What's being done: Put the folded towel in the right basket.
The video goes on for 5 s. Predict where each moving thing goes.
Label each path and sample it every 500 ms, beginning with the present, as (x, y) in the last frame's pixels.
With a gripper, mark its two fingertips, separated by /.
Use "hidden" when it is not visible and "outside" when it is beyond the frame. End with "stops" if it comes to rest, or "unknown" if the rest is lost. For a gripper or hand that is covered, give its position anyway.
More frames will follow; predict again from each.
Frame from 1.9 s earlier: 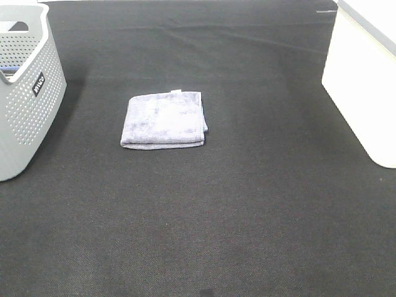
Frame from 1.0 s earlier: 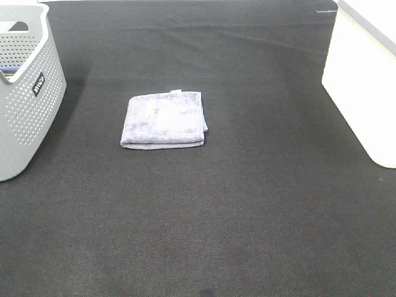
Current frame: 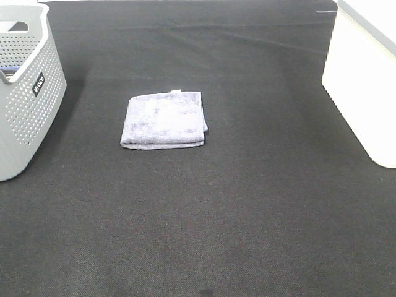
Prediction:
black robot gripper: outside outside outside outside outside outside outside outside (218, 55)/(259, 63) (195, 99)/(230, 112) (185, 113)/(216, 126)

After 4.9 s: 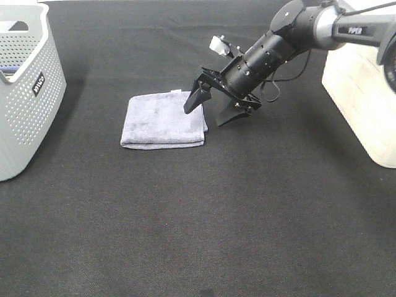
folded lavender towel: (164, 120) (164, 120) (165, 118) (167, 112) (177, 85) (188, 53) hidden hidden hidden hidden hidden
black robot gripper: (186, 113)/(218, 126) (180, 115)/(211, 127) (179, 112)/(203, 121) (184, 102)/(196, 105) (190, 69)/(194, 68) (194, 33)/(197, 33) outside outside outside outside outside

